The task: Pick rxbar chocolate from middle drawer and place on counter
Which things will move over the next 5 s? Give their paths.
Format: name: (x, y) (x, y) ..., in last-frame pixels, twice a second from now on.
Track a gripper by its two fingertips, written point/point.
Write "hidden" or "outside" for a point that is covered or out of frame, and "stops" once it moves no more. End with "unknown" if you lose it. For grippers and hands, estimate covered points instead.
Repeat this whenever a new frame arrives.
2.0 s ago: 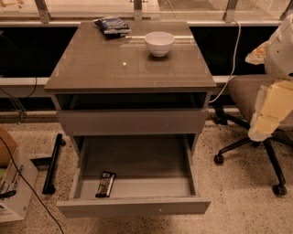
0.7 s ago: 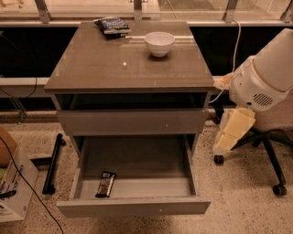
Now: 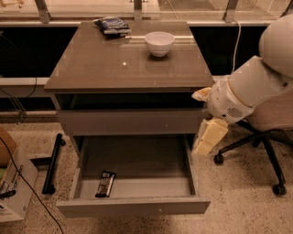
robot gripper with yellow fingers: (193, 96)/(196, 154) (190, 97)/(193, 156) (178, 102)/(183, 159) (165, 109)/(172, 161) (157, 114)/(164, 165) (149, 119)/(157, 168) (139, 122)/(147, 169) (131, 122)/(143, 168) (129, 124)/(142, 169) (125, 126)/(139, 170) (119, 130)/(132, 172)

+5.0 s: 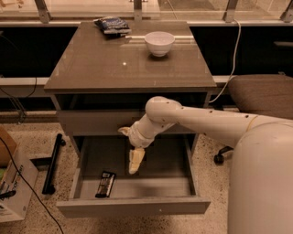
robot gripper with yellow fingers: (119, 130)/(132, 172) (111, 136)/(124, 176) (107, 141)/(119, 180) (105, 145)/(116, 183) (105, 149)/(113, 187) (103, 152)/(110, 190) (103, 155)/(108, 193) (103, 162)/(105, 198) (103, 166)/(102, 198) (103, 168)/(100, 195) (103, 170)/(99, 192)

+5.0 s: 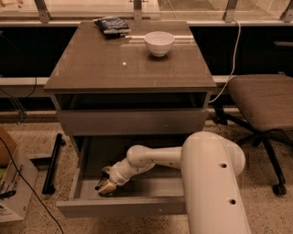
black rxbar chocolate bar: (104, 181) (108, 177) (114, 168) (127, 154) (140, 120) (148, 91) (148, 89) (154, 75) (158, 60) (152, 60) (145, 60)
robot gripper with yellow fingers: (103, 170)/(99, 192) (105, 167)/(103, 188) (108, 157)/(108, 180) (120, 140)/(120, 167) (131, 104)/(133, 134) (138, 75)/(142, 108) (138, 72)/(142, 105) (144, 60)/(148, 91) (149, 46)/(154, 75) (143, 48)/(149, 74) (136, 50)/(143, 72)

